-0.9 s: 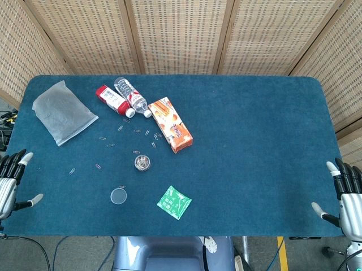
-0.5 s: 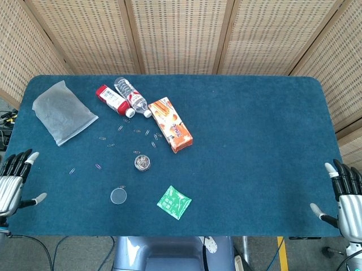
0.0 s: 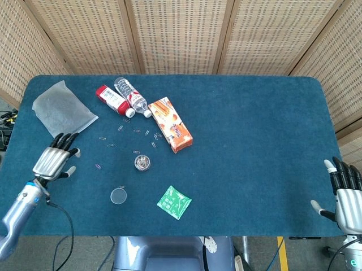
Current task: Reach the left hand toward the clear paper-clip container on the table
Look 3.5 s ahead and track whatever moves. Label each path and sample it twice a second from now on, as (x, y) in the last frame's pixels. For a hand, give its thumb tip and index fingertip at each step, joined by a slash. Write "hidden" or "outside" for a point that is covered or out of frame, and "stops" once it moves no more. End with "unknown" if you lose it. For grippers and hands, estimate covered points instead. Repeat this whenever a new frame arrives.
left robot hand: (75, 167)/(79, 155) (88, 168)/(92, 160) (97, 169)/(100, 163) (98, 168)/(99, 164) (97, 169)/(98, 165) (108, 158)/(109, 155) (131, 155)/(132, 152) (134, 158)/(136, 154)

